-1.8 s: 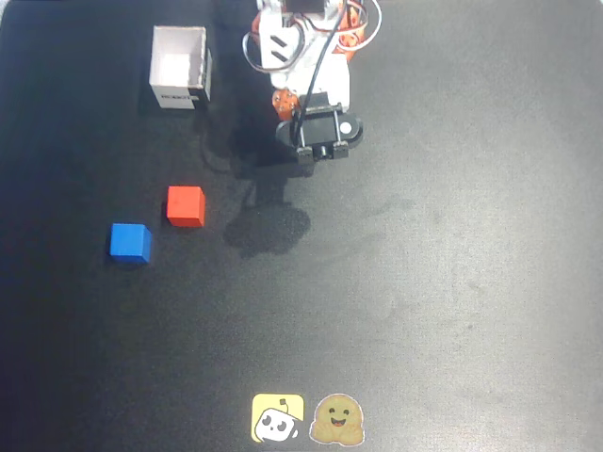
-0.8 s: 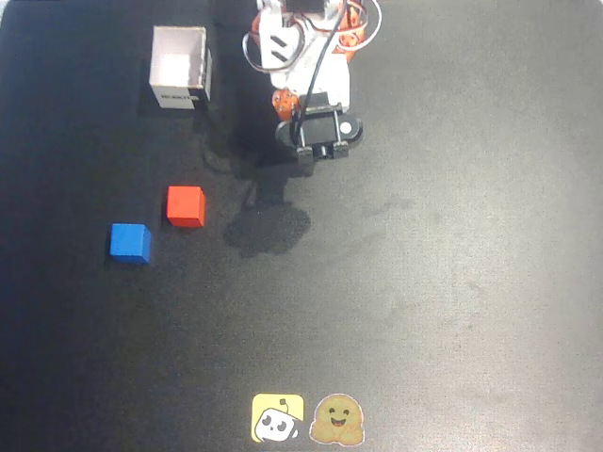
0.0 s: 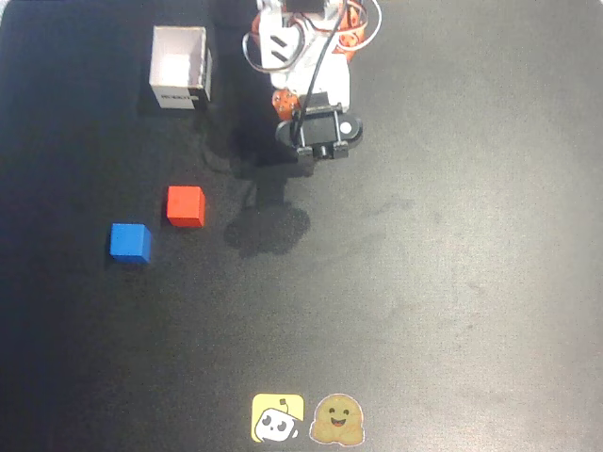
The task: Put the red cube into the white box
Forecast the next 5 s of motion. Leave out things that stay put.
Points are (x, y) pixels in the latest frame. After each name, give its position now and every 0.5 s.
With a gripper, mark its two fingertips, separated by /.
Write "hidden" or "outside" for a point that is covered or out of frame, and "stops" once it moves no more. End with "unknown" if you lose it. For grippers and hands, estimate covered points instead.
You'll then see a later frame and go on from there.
red cube: (186, 206) (186, 206) (186, 206) (186, 206) (186, 206) (186, 206) (186, 206) (186, 206) (186, 206) (185, 201) (178, 185)
gripper: (315, 156)/(314, 156) (315, 156)/(314, 156) (303, 165)/(303, 165) (259, 181)/(256, 181) (210, 202)/(204, 202) (198, 207)/(177, 205) (193, 216)/(159, 213) (201, 219)/(166, 220) (203, 211)/(168, 212) (200, 213)/(179, 214) (195, 202)/(175, 201)

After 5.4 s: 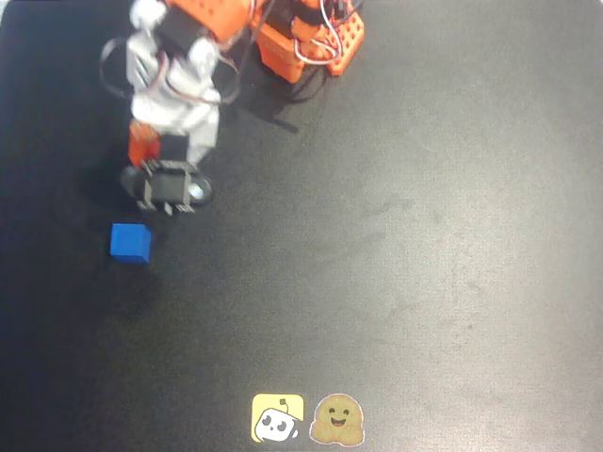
red cube: (159, 153) (161, 89) (167, 52) (167, 41) (166, 37) (169, 49) (175, 72) hidden (176, 77) stops
gripper: (172, 174)/(152, 170) (178, 117)/(157, 111) (187, 75)/(168, 66) (186, 47)/(169, 37) (183, 54)/(164, 42) (180, 54)/(152, 37) (168, 55)/(168, 54) (204, 145)/(204, 145) (304, 182)/(304, 182) (309, 154)/(309, 154) (308, 155)/(307, 155)

